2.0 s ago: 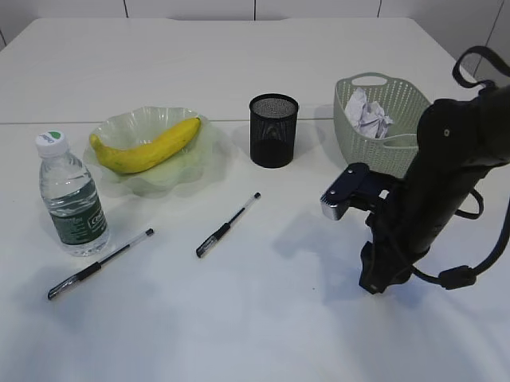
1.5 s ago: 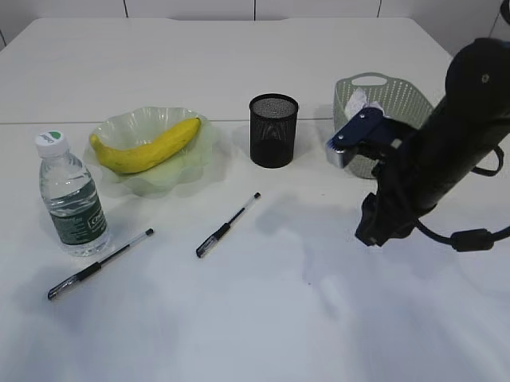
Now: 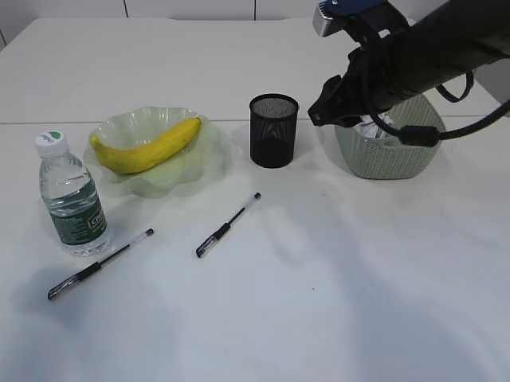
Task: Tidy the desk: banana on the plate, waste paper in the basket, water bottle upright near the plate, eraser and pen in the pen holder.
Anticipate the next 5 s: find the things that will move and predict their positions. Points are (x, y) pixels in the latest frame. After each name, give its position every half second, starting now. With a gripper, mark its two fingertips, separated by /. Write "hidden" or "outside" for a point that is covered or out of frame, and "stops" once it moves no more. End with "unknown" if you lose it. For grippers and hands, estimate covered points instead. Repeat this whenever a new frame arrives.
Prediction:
small yellowish eraser: hidden hidden hidden hidden hidden hidden (269, 133) (267, 141) (265, 148) stops
robot's right gripper: (314, 118)/(330, 108) (310, 111)/(326, 102) (300, 113)/(316, 104) (280, 100)/(296, 92) (268, 102)/(282, 94) (262, 111)/(276, 102) (262, 111)/(276, 102) (261, 112)/(278, 101) (255, 101)/(276, 89) (252, 95)/(273, 82) (261, 91)/(280, 74)

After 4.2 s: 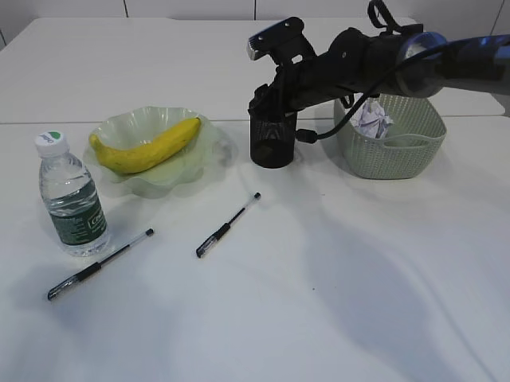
robot's right gripper: (254, 107)/(274, 94) (253, 84)/(273, 70) (267, 96)/(285, 79) (287, 119)/(302, 102) (294, 130)/(307, 115) (293, 133)/(294, 112) (278, 173)/(262, 151) (251, 219)/(231, 198) (237, 228)/(219, 208) (227, 243)/(210, 223) (223, 237)/(207, 217)

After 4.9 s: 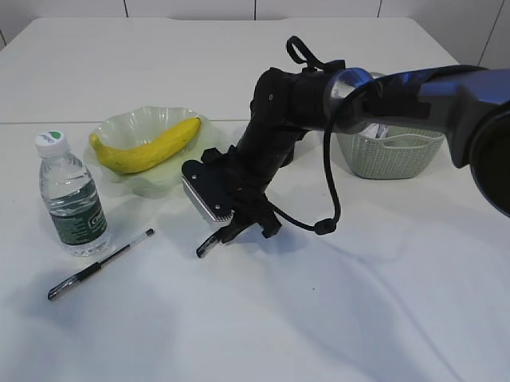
black and clear pen: (228, 224) (228, 224) (228, 224) (228, 224) (227, 226) (224, 234) (220, 242) (213, 239) (199, 216) (194, 162) (206, 97)
robot's right gripper: (223, 237)/(207, 216) (223, 242)/(208, 221) (223, 240)/(213, 226) (224, 240)/(215, 226) (224, 239)/(216, 227) (222, 236)/(219, 231) (217, 241)/(216, 238) (198, 243)/(197, 240) (184, 221)/(183, 218) (179, 157)/(178, 155) (197, 85)/(197, 83)

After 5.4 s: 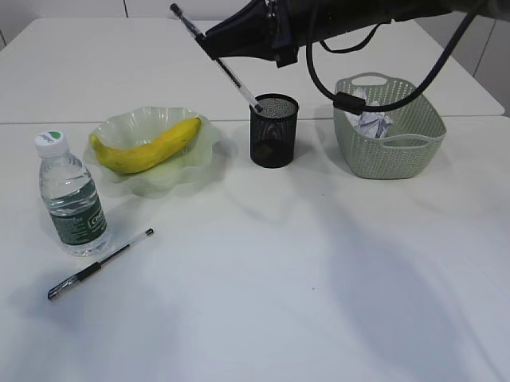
black and clear pen: (216, 57) (235, 28) (248, 20) (262, 12) (265, 38) (265, 69) (267, 89) (269, 109) (270, 127) stops
robot's right gripper: (209, 45)/(209, 43) (224, 8)/(225, 6) outside outside (258, 30)/(260, 28) (257, 60)/(259, 58) (258, 62)/(259, 61) (258, 64)/(262, 60) (257, 66)/(266, 57) (250, 61)/(268, 52) (259, 35)/(276, 22)

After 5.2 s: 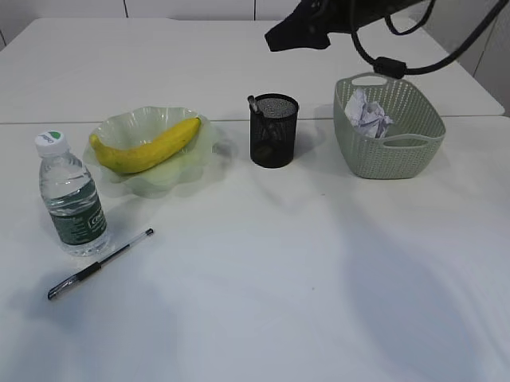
water bottle with green label: (73, 196) (73, 196) (73, 196) (73, 196) (73, 196) (73, 196) (73, 196) (73, 196) (73, 194) (74, 188) (75, 184)
robot's left gripper: outside outside outside outside outside outside outside/(20, 304) (7, 264)/(34, 280) (34, 279)/(54, 298) (57, 274)/(73, 292) (62, 284)/(75, 299)
robot's right gripper: (270, 42)/(286, 29) (279, 79)/(287, 59) (198, 132)/(196, 99) (153, 175)/(142, 137) (112, 243)/(99, 206) (141, 247)/(129, 214) (194, 118)/(188, 82) outside outside stops

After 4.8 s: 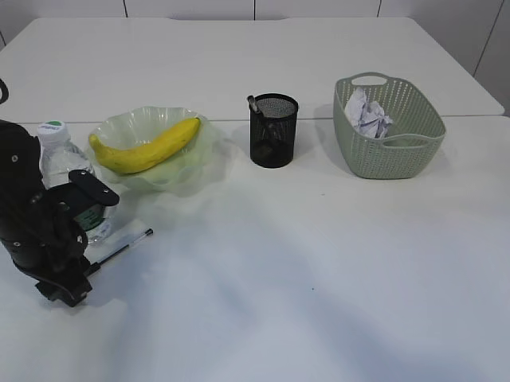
black and clear pen: (100, 264) (95, 264) (90, 264) (88, 246) (143, 171) (177, 165) (200, 175) (212, 180) (211, 179) (209, 174) (207, 168)
robot's left gripper: (61, 283)/(76, 299) (60, 295)/(66, 301) (45, 289)/(50, 294) (33, 277)/(37, 283) (91, 191)/(94, 198) (125, 182)/(128, 190) (150, 184)/(152, 193) (159, 191)/(160, 199) (157, 189)/(158, 198) (155, 188)/(156, 196) (151, 181)/(153, 189)
robot's right gripper: outside outside outside outside outside (315, 107)/(299, 62) (287, 150)/(273, 107) (281, 182)/(269, 140) (279, 183)/(267, 142) (296, 172)/(289, 132) (299, 170)/(293, 130)

